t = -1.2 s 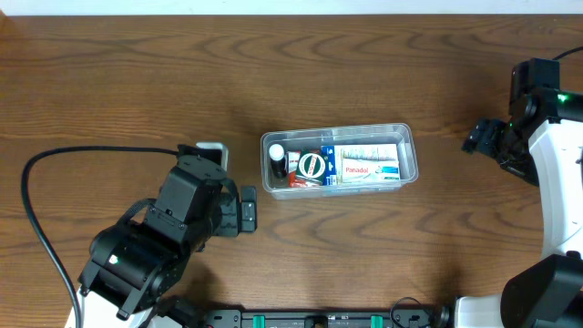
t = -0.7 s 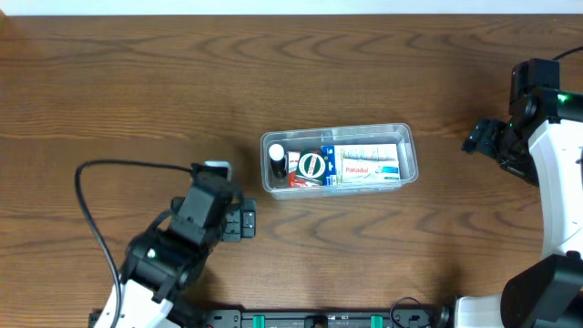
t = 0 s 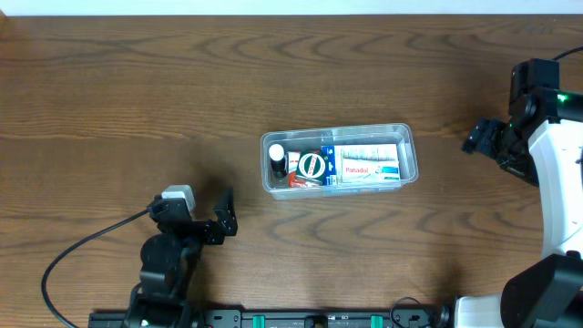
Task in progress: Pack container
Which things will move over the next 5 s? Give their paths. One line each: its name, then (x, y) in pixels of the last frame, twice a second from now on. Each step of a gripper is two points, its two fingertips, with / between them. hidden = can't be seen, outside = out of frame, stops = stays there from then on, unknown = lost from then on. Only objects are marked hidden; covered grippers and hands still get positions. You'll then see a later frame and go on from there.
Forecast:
robot's left gripper: (187, 187)/(230, 190) (177, 176)/(223, 183) (174, 179)/(223, 190) stops
robot's right gripper: (476, 150)/(521, 173) (476, 150)/(521, 173) (476, 150)/(521, 173) (476, 150)/(521, 173) (476, 150)/(521, 173) (476, 148)/(522, 171) (450, 149)/(506, 165) (415, 161)/(466, 153) (402, 184)/(449, 169) (400, 192)/(446, 180) (401, 191)/(447, 180)

